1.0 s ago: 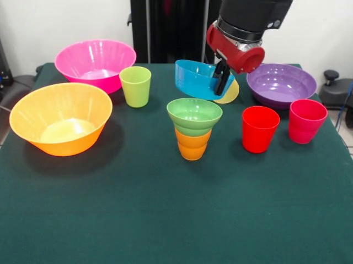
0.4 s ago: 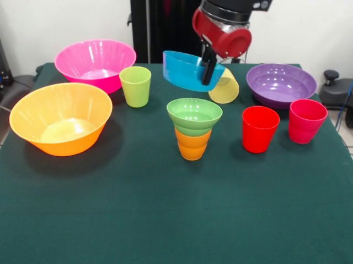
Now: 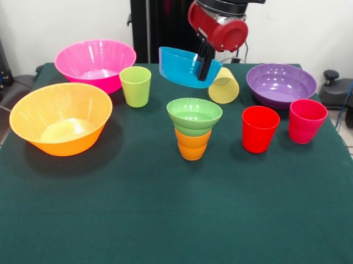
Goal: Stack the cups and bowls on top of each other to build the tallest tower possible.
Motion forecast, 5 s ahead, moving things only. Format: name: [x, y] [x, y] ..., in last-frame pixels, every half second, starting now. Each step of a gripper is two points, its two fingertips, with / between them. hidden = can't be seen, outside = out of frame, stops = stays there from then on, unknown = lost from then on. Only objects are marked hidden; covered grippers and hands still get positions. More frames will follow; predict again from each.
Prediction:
translucent blue bowl: [189, 67] [188, 68] [185, 69] [183, 70] [182, 71] [180, 73] stops
gripper: [196, 77]/[196, 77] [196, 78]/[196, 78] [192, 79]/[192, 79] [190, 81]/[190, 81] [188, 82]/[188, 82] stops

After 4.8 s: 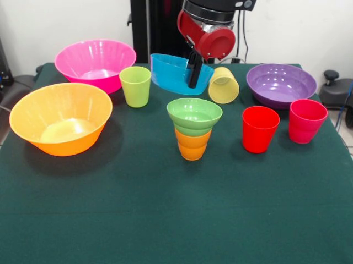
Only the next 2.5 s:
translucent blue bowl: [180, 74] [180, 74] [180, 76] [177, 82] [172, 83] [172, 83]
gripper: [187, 84]/[187, 84] [187, 84]/[187, 84] [187, 86]/[187, 86] [183, 94]/[183, 94] [177, 95]/[177, 95] [177, 95]/[177, 95]

